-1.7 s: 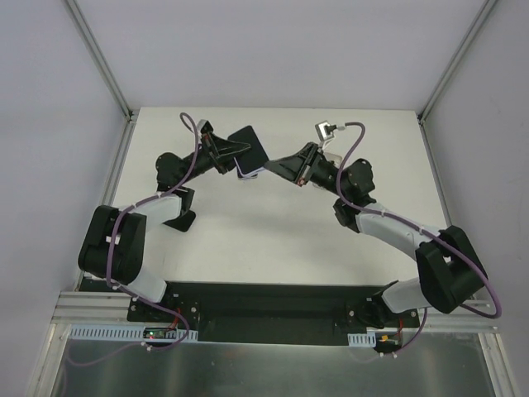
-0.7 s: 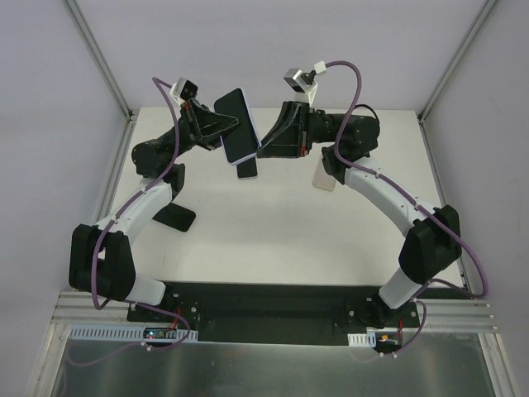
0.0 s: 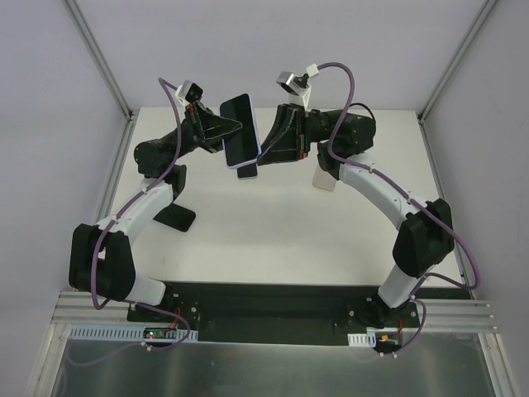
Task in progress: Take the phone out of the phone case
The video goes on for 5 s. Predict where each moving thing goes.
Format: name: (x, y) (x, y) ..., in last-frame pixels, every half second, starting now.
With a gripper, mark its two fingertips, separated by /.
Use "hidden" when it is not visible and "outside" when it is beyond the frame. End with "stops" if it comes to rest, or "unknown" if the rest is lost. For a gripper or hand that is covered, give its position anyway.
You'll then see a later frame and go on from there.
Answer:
blue phone with black screen: (241, 131) (243, 130) (244, 128) (243, 124) (245, 127) (252, 163) (254, 172) (254, 162) (253, 158) (252, 156) (248, 152)
lavender phone case: (241, 131) (243, 130) (245, 128) (244, 124) (246, 128) (252, 164) (254, 173) (254, 163) (253, 159) (252, 157) (248, 153)
robot's left gripper: (247, 126)/(245, 124) (251, 129)/(249, 127) (252, 126)/(250, 124) (251, 121)/(249, 119) (249, 118)/(248, 116) (259, 158)/(257, 156) (261, 169)/(260, 168) (259, 157)/(259, 156) (258, 152)/(257, 151) (258, 152)/(257, 150) (254, 148)/(253, 146)
robot's right gripper: (255, 161)/(253, 160) (256, 157)/(255, 156) (256, 154)/(255, 153) (258, 145)/(257, 144) (260, 140)/(259, 139) (277, 159)/(282, 168) (280, 183)/(289, 188) (276, 190)/(280, 191) (270, 184)/(270, 184) (265, 176)/(264, 177) (261, 173)/(261, 173)

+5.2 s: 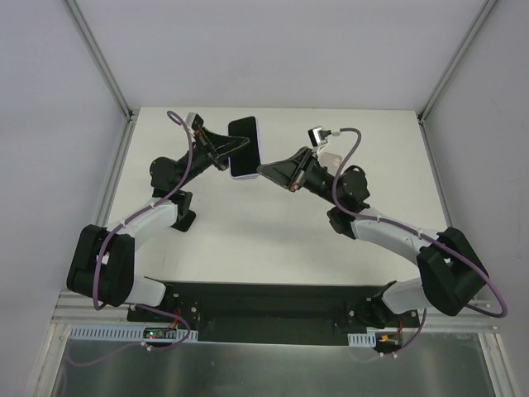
blue phone with black screen: (245, 147) (243, 152) (247, 153) (248, 150) (248, 148) (248, 149) (261, 151) (281, 154) (292, 200) (287, 218) hidden
lavender phone case: (245, 148) (243, 152) (247, 153) (248, 151) (248, 149) (248, 150) (261, 152) (282, 155) (292, 200) (288, 218) hidden
robot's left gripper: (251, 141)/(249, 140) (251, 143)/(250, 141) (256, 145)/(254, 143) (258, 144)/(257, 142) (258, 142)/(256, 140) (256, 146)/(256, 144) (254, 143)/(254, 141) (287, 189)/(285, 176) (259, 194)/(263, 181) (243, 204)/(255, 190) (243, 211)/(255, 196)
robot's right gripper: (256, 168)/(256, 168) (249, 179)/(249, 179) (254, 178)/(254, 178) (259, 173)/(259, 173) (257, 164)/(259, 167) (255, 165)/(258, 169) (254, 157)/(254, 157) (285, 164)/(285, 164) (302, 203)/(303, 203) (293, 223)/(294, 222) (289, 222)/(292, 221)

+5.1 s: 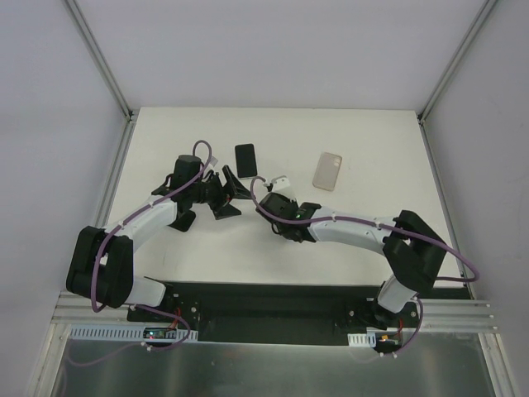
robot's left gripper: (243, 211)/(255, 196) (243, 211)/(255, 197) (243, 211)/(255, 197) (260, 223)/(275, 211) (262, 211)/(277, 200) (262, 212)/(278, 202) (264, 210)/(279, 203) (264, 207)/(275, 205) stops
robot's right gripper: (288, 222)/(291, 221) (286, 217)/(289, 216) (286, 215)/(288, 214) (284, 212)/(286, 212) stops

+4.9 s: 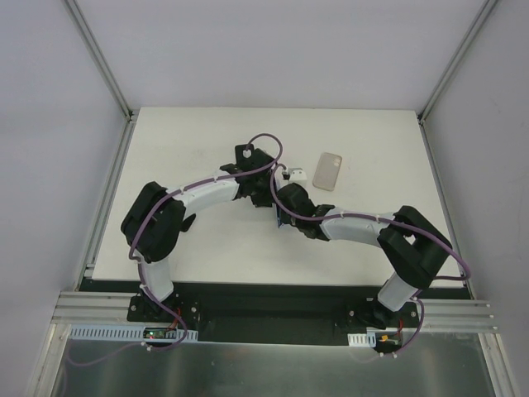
blue phone with black screen: (279, 203) (279, 203) (280, 204) (280, 207) (281, 209) (282, 211) (283, 214) (283, 217) (283, 217) (283, 218) (287, 220)
lavender phone case: (281, 204) (281, 204) (281, 205) (282, 207) (283, 209) (285, 211) (286, 213) (286, 217) (286, 217) (286, 217) (291, 219)
robot's left gripper: (266, 208)/(273, 206) (266, 207)/(272, 206) (268, 207)/(274, 206) (270, 208)/(275, 207) (272, 211)/(276, 210) (273, 213)/(277, 212) (271, 215)/(275, 214) (272, 218)/(276, 218) (270, 219)/(277, 218) (273, 219)/(274, 218) (281, 222)/(283, 222)
robot's right gripper: (281, 211)/(283, 211) (281, 211)/(283, 211) (282, 212)/(284, 211) (282, 214)/(284, 214) (285, 216)/(287, 216) (288, 218)/(289, 218) (287, 220)/(289, 220) (288, 224)/(290, 224) (288, 224)/(290, 224) (287, 224)/(289, 224) (297, 227)/(299, 227)

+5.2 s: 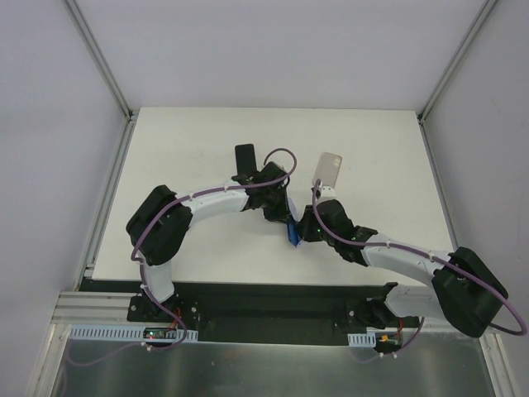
blue phone with black screen: (290, 222) (286, 217) (279, 214) (270, 213) (238, 213) (237, 205) (258, 198) (269, 201) stops
lavender phone case: (294, 220) (289, 216) (284, 214) (282, 214) (302, 214) (343, 210) (356, 208) stops
robot's left gripper: (282, 223)/(283, 223) (277, 218)/(278, 218) (271, 214)/(272, 214) (262, 214)/(264, 213) (228, 210)/(230, 210) (233, 205)/(235, 205) (261, 192)/(263, 192) (268, 198)/(282, 201) (214, 205)/(243, 203) (170, 229)/(194, 213) (173, 224)/(194, 208)
robot's right gripper: (298, 227)/(300, 227) (293, 224)/(300, 223) (288, 221)/(295, 222) (289, 221)/(291, 221) (304, 224)/(306, 224) (347, 215)/(349, 216) (349, 210)/(368, 223) (357, 207)/(381, 222) (346, 214)/(372, 225) (331, 216)/(357, 224) (329, 220)/(355, 227)

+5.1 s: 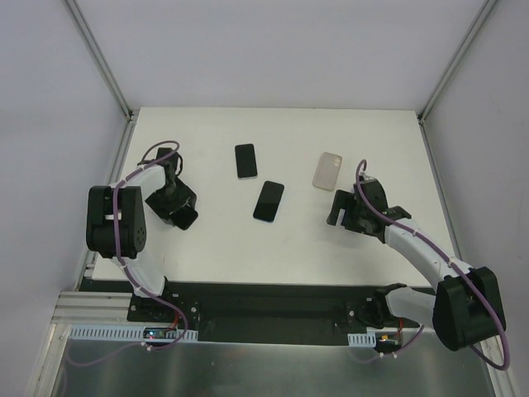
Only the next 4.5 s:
phone in black case: (176, 213) (212, 215) (245, 218) (251, 216) (252, 218) (253, 219) (268, 216) (271, 219) (263, 210) (261, 204)
robot's left gripper: (175, 223)/(192, 209) (207, 222)/(225, 213) (246, 232)/(265, 226) (249, 232)/(268, 226) (247, 233)/(266, 228) (243, 230)/(268, 225) (232, 220)/(252, 209) (253, 218)/(262, 205) (260, 208)/(264, 199) (262, 201)/(263, 200)
robot's right gripper: (328, 220)/(354, 227) (313, 213)/(338, 219) (274, 217)/(294, 225) (263, 209)/(278, 221) (258, 216)/(260, 217) (255, 212)/(256, 213) (273, 206)/(274, 207) (276, 207)/(277, 208) (267, 200)/(267, 201) (266, 192)/(268, 201)

